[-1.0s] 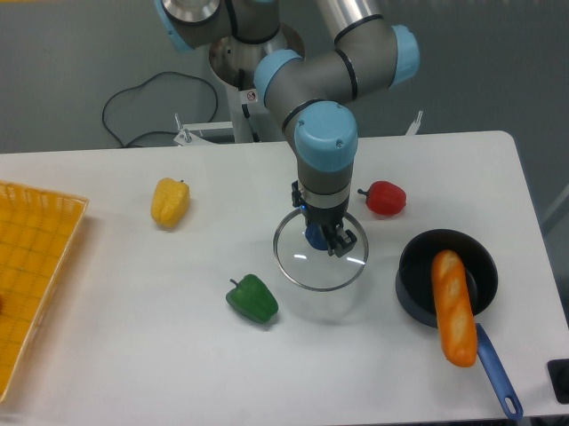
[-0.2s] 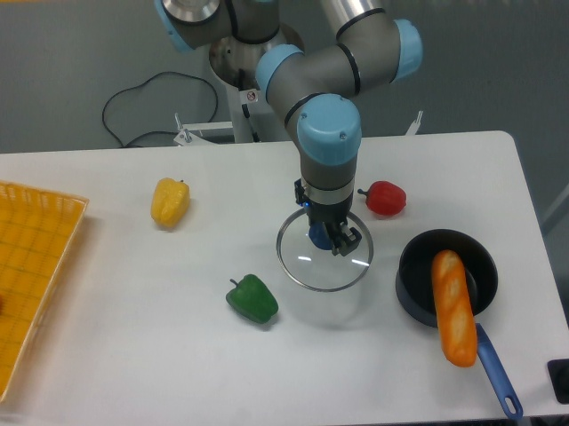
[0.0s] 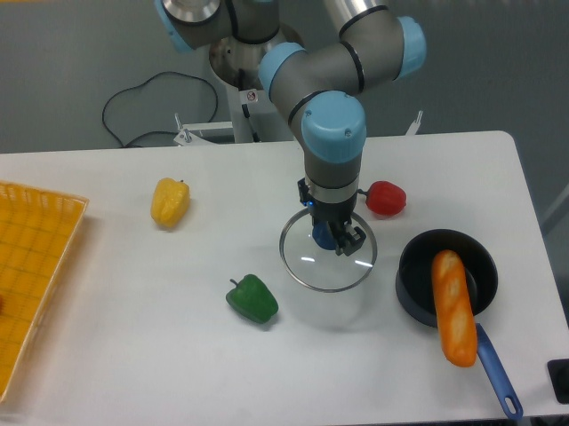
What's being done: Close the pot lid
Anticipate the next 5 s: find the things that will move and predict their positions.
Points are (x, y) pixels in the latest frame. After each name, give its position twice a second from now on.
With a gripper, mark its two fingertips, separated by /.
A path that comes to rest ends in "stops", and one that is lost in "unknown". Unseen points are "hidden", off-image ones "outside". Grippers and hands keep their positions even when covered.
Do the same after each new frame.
glass pot lid with blue knob: (328, 249) (346, 247) (368, 252) (394, 263) (413, 267) (429, 276) (440, 282) (445, 283) (447, 283) (450, 280) (450, 280)
gripper: (337, 246)/(324, 230) (355, 242)/(340, 227) (377, 248)/(362, 233) (405, 255)/(388, 241) (427, 258)/(410, 244) (447, 270)/(429, 256) (454, 276)/(436, 263) (460, 275)/(442, 262) (461, 276)/(442, 262) (464, 274)/(446, 259) (464, 272)/(446, 258)

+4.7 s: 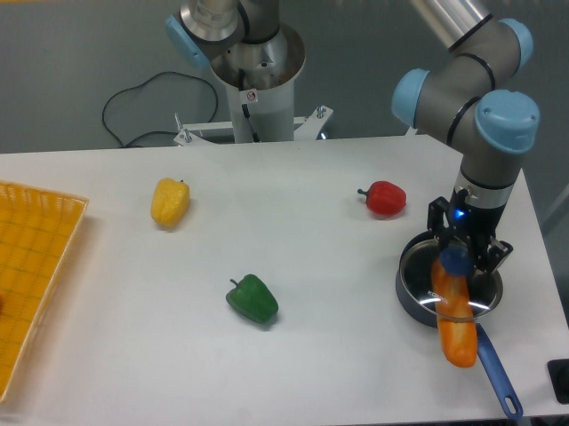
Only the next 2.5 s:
gripper: (465, 272)/(447, 258) (464, 273)/(446, 258) (468, 274)/(444, 255) (475, 277)/(437, 246) (479, 266)/(437, 234) (438, 211)/(403, 174)

